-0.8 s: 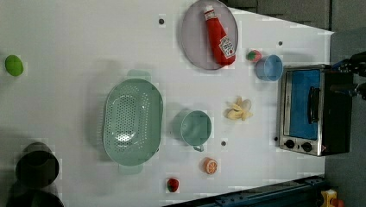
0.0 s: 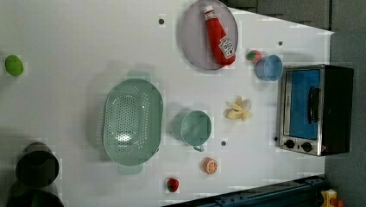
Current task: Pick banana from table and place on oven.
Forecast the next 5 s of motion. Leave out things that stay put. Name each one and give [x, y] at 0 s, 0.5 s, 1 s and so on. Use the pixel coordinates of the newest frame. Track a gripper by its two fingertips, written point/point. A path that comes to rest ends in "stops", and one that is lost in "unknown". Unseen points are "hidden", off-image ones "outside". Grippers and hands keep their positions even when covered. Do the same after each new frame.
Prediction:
peeled toy banana: [239, 109] [239, 109] [239, 109] [239, 108] [239, 107] [241, 107] [289, 103] [345, 98] [360, 99] [364, 111] [357, 114]
robot gripper: outside outside [247, 101]/[260, 121] [245, 102]/[256, 119] [241, 103]/[250, 116] [239, 105]/[247, 113] [288, 100]/[297, 109] [344, 93]/[354, 103] outside outside outside

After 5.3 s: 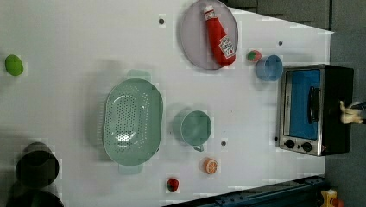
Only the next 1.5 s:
peeled toy banana: [352, 113] [344, 114] stops
robot gripper: [351, 107]/[360, 120] [350, 106]/[360, 124] outside [353, 86]/[364, 104]

